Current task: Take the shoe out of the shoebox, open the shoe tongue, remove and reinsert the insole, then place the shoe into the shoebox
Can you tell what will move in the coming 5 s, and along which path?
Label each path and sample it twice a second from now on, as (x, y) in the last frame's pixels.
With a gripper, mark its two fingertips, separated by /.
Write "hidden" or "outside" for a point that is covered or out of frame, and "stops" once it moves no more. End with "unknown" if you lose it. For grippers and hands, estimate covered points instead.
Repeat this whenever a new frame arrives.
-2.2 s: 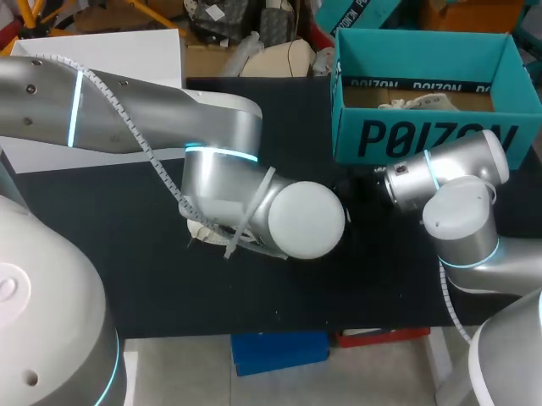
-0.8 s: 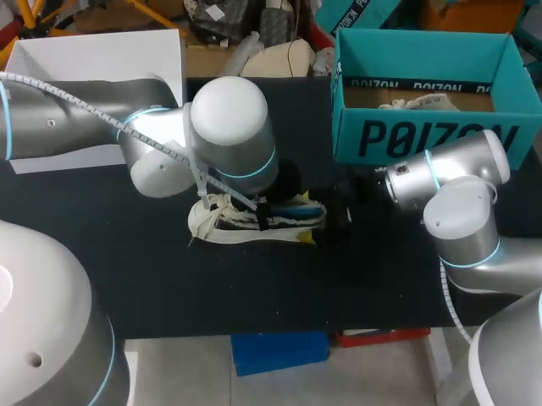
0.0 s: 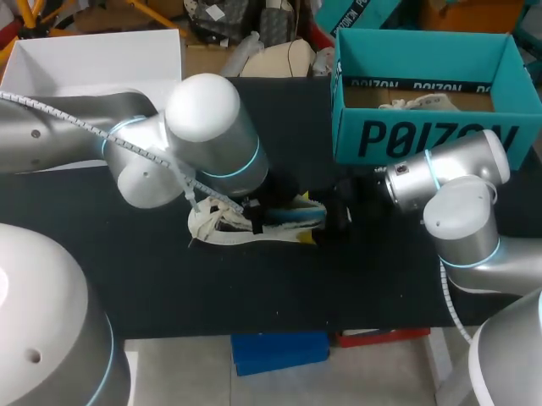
blue and white insole: (265, 217) (266, 217) (269, 216) (272, 215) (279, 213) (288, 202) (297, 184) (303, 168) (301, 157) (302, 145) (307, 132)
robot's left gripper: (269, 216)/(269, 218) (274, 211)/(275, 224) (286, 212)/(287, 222) (299, 214)/(299, 220) (306, 216)/(306, 219) (307, 213)/(307, 216) (326, 189)/(326, 192) (317, 157)/(317, 160) (310, 154)/(309, 156) (317, 117)/(317, 119) (326, 94)/(325, 95)

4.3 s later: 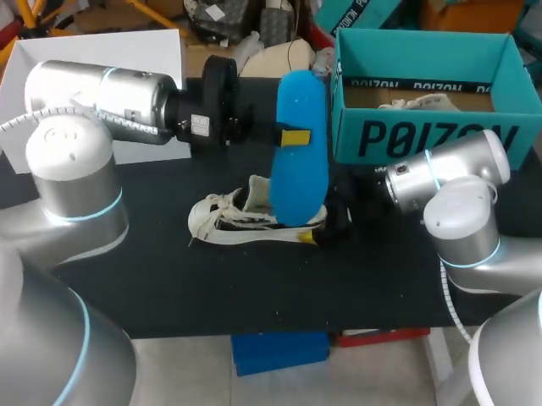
blue and white insole: (300, 150) (305, 137) (310, 124) (311, 118) stops
robot's left gripper: (309, 128)/(309, 130) (328, 105)/(328, 107) (324, 86)/(323, 88) (318, 80)/(316, 81) stops
robot's right gripper: (296, 237)/(295, 210) (296, 237)/(295, 210) (296, 237)/(295, 210) (296, 237)/(295, 210) (303, 235)/(303, 204) (311, 230)/(310, 196) (309, 225)/(307, 192) (306, 231)/(304, 198) (301, 234)/(298, 201) (298, 234)/(295, 201) (297, 228)/(294, 195)

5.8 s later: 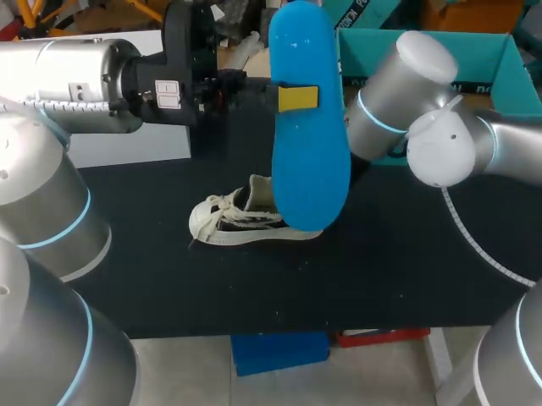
robot's right gripper: (307, 226)/(300, 192) (309, 230)/(302, 197) (309, 236)/(302, 203) (307, 238)/(299, 206) (313, 237)/(305, 205) (315, 219)/(309, 187) (294, 208)/(291, 175) (274, 209)/(272, 176) (267, 212)/(266, 187) (267, 204)/(267, 202) (267, 203)/(267, 202)

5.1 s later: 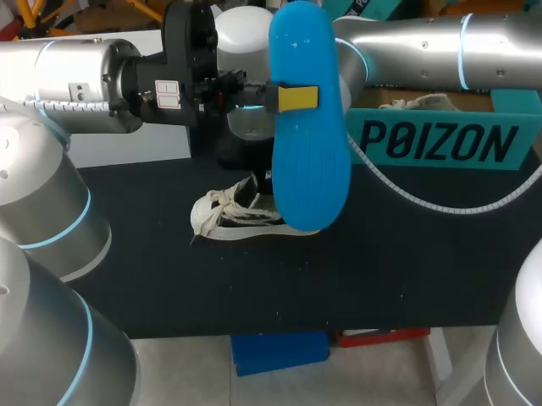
black and white sneaker: (259, 211) (275, 198) (290, 184) (288, 184) (282, 187) (280, 192) (278, 197) stops
robot's right gripper: (266, 199)/(266, 198) (298, 167)/(299, 166) (309, 178)/(310, 178) (308, 181)/(309, 180) (301, 189)/(303, 189) (290, 190)/(291, 190) (287, 200)/(294, 200) (267, 179)/(304, 182) (273, 161)/(313, 169) (277, 153)/(312, 167) (288, 138)/(313, 162)

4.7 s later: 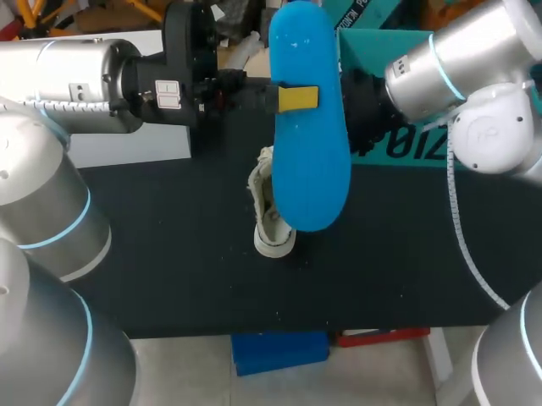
blue and white insole: (309, 118) (309, 118) (309, 118) (313, 132) (320, 151) (321, 156) (308, 181) (292, 201) (285, 211) (270, 211) (267, 206)
robot's left gripper: (317, 81)/(316, 82) (317, 81)/(316, 82) (317, 81)/(316, 82) (319, 96)/(318, 99) (329, 133)/(328, 136) (331, 132)/(330, 135) (315, 191)/(314, 195) (307, 200)/(306, 204) (300, 215)/(299, 219) (279, 227)/(279, 230) (280, 230)/(280, 232)
robot's right gripper: (280, 143)/(312, 161) (292, 135)/(312, 162) (303, 136)/(309, 166) stops

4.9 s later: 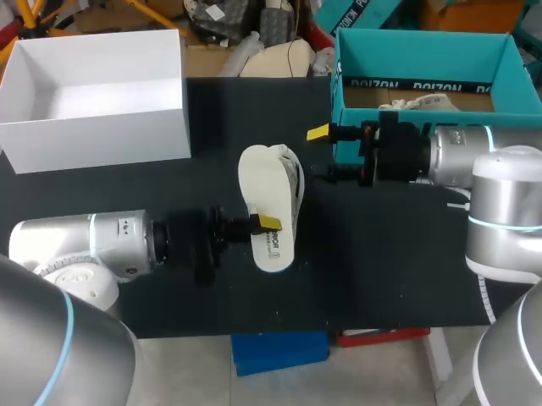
blue and white insole: (268, 207) (263, 200) (264, 180) stops
robot's left gripper: (280, 228)/(279, 230) (277, 225)/(277, 227) (276, 202)/(276, 204) (278, 202)/(278, 204) (277, 202)/(277, 204) (277, 202)/(277, 204) (277, 202)/(277, 204) (276, 201)/(276, 204) (274, 197)/(273, 201) (239, 176)/(233, 195) (247, 151)/(229, 169)
robot's right gripper: (306, 138)/(308, 168) (306, 138)/(308, 169) (306, 138)/(308, 169) (306, 138)/(307, 169) (287, 146)/(292, 174) (264, 158)/(266, 172) (259, 166)/(261, 176) (263, 169)/(263, 170) stops

